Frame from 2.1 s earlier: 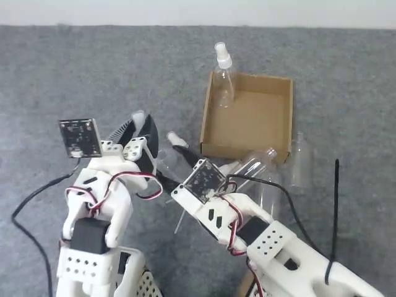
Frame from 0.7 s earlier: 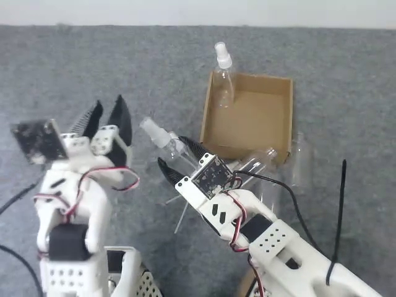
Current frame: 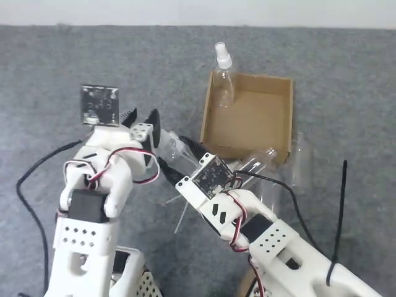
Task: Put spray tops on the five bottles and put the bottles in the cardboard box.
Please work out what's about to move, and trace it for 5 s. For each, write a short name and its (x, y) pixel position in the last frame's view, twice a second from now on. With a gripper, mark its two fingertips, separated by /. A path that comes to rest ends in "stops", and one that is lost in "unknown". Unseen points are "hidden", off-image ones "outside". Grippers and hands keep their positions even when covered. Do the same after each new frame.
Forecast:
clear plastic bottle: (187, 161) (189, 153) (195, 129) (196, 110) (192, 113) (189, 133) (206, 126) (253, 88) (274, 75) (272, 84) (270, 89)
white spray top with tube: (163, 139) (166, 129) (177, 100) (183, 78) (179, 82) (177, 103) (200, 97) (253, 60) (278, 49) (276, 60) (274, 65)
left gripper: (136, 108)/(156, 109) (130, 104)/(151, 104) (130, 120)/(152, 121) (137, 135)/(169, 140) (152, 141)/(197, 155) (153, 140)/(197, 155) (152, 140)/(197, 155) (149, 139)/(194, 152) stops
right gripper: (158, 157)/(179, 136) (161, 148)/(183, 128) (170, 121)/(195, 105) (172, 99)/(200, 88) (170, 104)/(198, 92) (164, 123)/(193, 107) (182, 115)/(213, 101) (233, 71)/(265, 65) (259, 57)/(289, 57) (259, 67)/(286, 67) (258, 73)/(284, 73)

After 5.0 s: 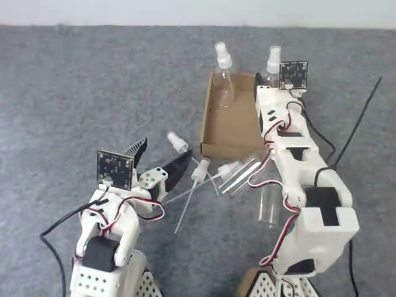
clear plastic bottle: hidden hidden hidden hidden hidden hidden hidden hidden (301, 163) (307, 161) (314, 159)
right gripper: (257, 73)/(283, 73) (257, 73)/(283, 73) (258, 73)/(285, 73) (260, 72)/(293, 75) (259, 72)/(295, 75) (263, 56)/(303, 62) (270, 63)/(313, 66) (283, 104)/(326, 105) (299, 155)/(340, 155) (311, 163)/(349, 166) (322, 172)/(358, 176)

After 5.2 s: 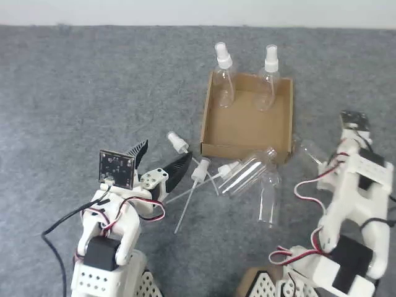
clear plastic bottle: (317, 158) (321, 158) (321, 158) (318, 159) hidden hidden hidden hidden (360, 193) (355, 192) (355, 192)
white spray top with tube: (185, 151) (185, 151) (185, 151) (185, 151) (185, 151) (185, 151) (185, 151) (185, 151) (184, 152) (176, 157) (160, 166)
left gripper: (148, 139)/(192, 152) (148, 148)/(191, 159) (137, 155)/(183, 164) (137, 154)/(182, 163) (136, 152)/(181, 161) (135, 149)/(180, 159) (136, 144)/(179, 152) (139, 138)/(177, 138) (147, 138)/(180, 131) (157, 144)/(180, 137) (155, 147)/(171, 149)
right gripper: (326, 175)/(362, 181) (356, 201)/(390, 207) (346, 189)/(381, 176) (323, 168)/(350, 151) (330, 177)/(355, 160) (345, 193)/(370, 178) (352, 204)/(378, 191) (349, 205)/(377, 197) (344, 205)/(374, 200) (340, 204)/(370, 199) (340, 204)/(370, 199)

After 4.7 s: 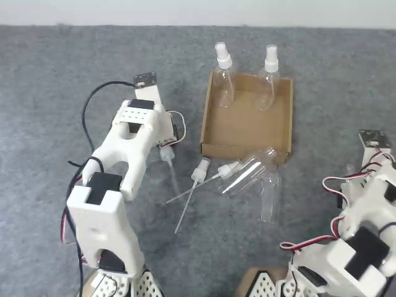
clear plastic bottle: (355, 192) (355, 192) (355, 192) (355, 192) hidden hidden hidden hidden hidden hidden (195, 170)
white spray top with tube: (169, 160) (153, 170) (148, 169) (140, 169) hidden hidden hidden hidden hidden (106, 152) (90, 125)
left gripper: (158, 145)/(174, 140) (153, 147)/(169, 155) (150, 148)/(163, 155) (141, 148)/(155, 155) (137, 161)/(151, 167) (133, 173)/(148, 178) (131, 180)/(146, 186) (131, 180)/(146, 186) (121, 155)/(137, 156) (107, 124)/(126, 120) (80, 97)/(101, 90)
right gripper: (340, 204)/(370, 199) (340, 204)/(370, 199) (340, 204)/(370, 199) (340, 204)/(370, 199) (343, 197)/(372, 189) (347, 189)/(375, 179) (348, 186)/(375, 174) (345, 189)/(371, 175) (298, 175)/(324, 160) (240, 156)/(266, 141) (191, 160)/(216, 142)

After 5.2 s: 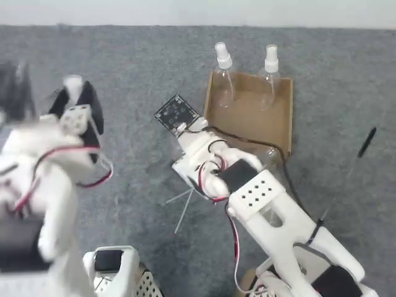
clear plastic bottle: (195, 170) (178, 170) (183, 170) (188, 166) (189, 163) (189, 160) (189, 160) (188, 160) (196, 155) (194, 137) (185, 113)
white spray top with tube: (79, 107) (102, 87) (134, 101) (158, 119) (171, 131) (174, 129) (177, 133) (177, 132) (186, 126) (184, 106) (173, 79)
left gripper: (66, 87)/(87, 80) (84, 61)/(105, 53) (120, 79)/(140, 75) (147, 101)/(165, 99) (160, 116)/(179, 116) (161, 113)/(184, 115) (154, 109)/(177, 112) (137, 105)/(161, 107) (136, 122)/(159, 125) (144, 133)/(170, 139) (154, 136)/(187, 146)
right gripper: (174, 168)/(198, 148) (152, 169)/(174, 148) (156, 169)/(179, 148) (163, 164)/(184, 143) (167, 157)/(187, 139) (166, 154)/(190, 135) (166, 154)/(191, 136) (165, 152)/(191, 136) (174, 145)/(201, 131) (172, 129)/(201, 115) (162, 105)/(192, 91)

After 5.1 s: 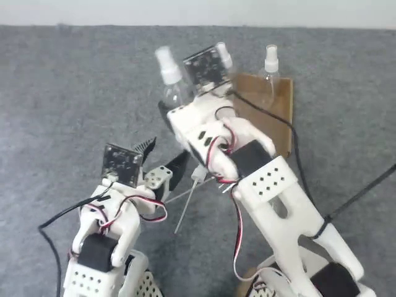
clear plastic bottle: (183, 108) (191, 121) (215, 107) (232, 94) (226, 102) (223, 108) (222, 110) stops
white spray top with tube: (171, 74) (184, 94) (213, 84) (231, 72) (223, 80) (220, 87) (219, 88) stops
left gripper: (156, 137)/(191, 148) (151, 132)/(187, 143) (151, 132)/(186, 142) stops
right gripper: (160, 101)/(190, 87) (167, 114)/(200, 101) (193, 100)/(226, 90) (215, 88)/(244, 80) (210, 96)/(237, 87) (207, 100)/(234, 91) (205, 102)/(234, 92) (204, 102)/(238, 92) (204, 101)/(243, 92) stops

